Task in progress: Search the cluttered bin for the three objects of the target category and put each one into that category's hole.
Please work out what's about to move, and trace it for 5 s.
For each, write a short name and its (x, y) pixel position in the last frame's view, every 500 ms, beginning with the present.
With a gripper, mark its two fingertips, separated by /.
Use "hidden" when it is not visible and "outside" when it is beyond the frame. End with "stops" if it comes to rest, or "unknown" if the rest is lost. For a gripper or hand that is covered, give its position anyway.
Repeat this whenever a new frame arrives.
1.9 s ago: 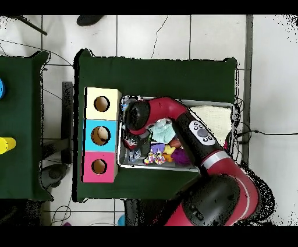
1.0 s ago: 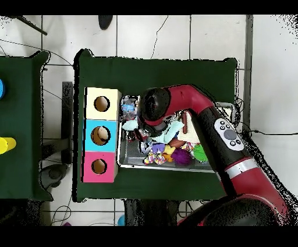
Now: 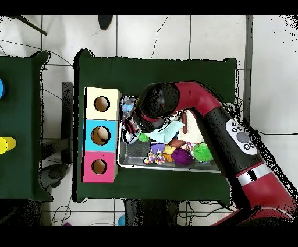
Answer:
crumpled clear plastic bottle: (130, 136) (121, 136) (105, 137) (97, 137) (92, 136) (89, 136) (89, 136) (88, 136) (90, 138) (90, 140) (91, 141)
gripper: (133, 128)/(133, 128) (122, 128)/(122, 128) (107, 129)/(107, 129) (98, 129)/(98, 129) (93, 128)/(93, 128) (90, 127)/(90, 127) (89, 128)/(89, 128) (89, 127)/(89, 127) (90, 131)/(90, 131) (89, 133)/(89, 133) (90, 134)/(90, 134)

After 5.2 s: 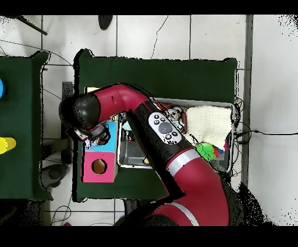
crumpled clear plastic bottle: (91, 141) (94, 141) (97, 141) (99, 141) (100, 140) (102, 139) (102, 138) stops
gripper: (91, 134)/(91, 134) (93, 133)/(93, 133) (97, 133)/(97, 133) (99, 133)/(99, 133) (99, 132)/(99, 132) (102, 130)/(102, 130) (101, 131)/(103, 129) (98, 135)/(104, 129) (98, 135)/(104, 128) (98, 137)/(104, 131) (100, 142)/(108, 135)

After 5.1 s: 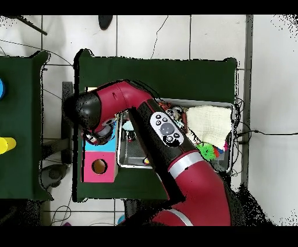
gripper: (101, 142)/(108, 135) (103, 136)/(110, 129) (106, 129)/(113, 123) (111, 123)/(118, 116) (118, 120)/(125, 114) (126, 121)/(133, 115) (133, 120)/(139, 113) (132, 119)/(137, 112) (128, 120)/(132, 113) (126, 122)/(130, 114) (126, 122)/(130, 114)

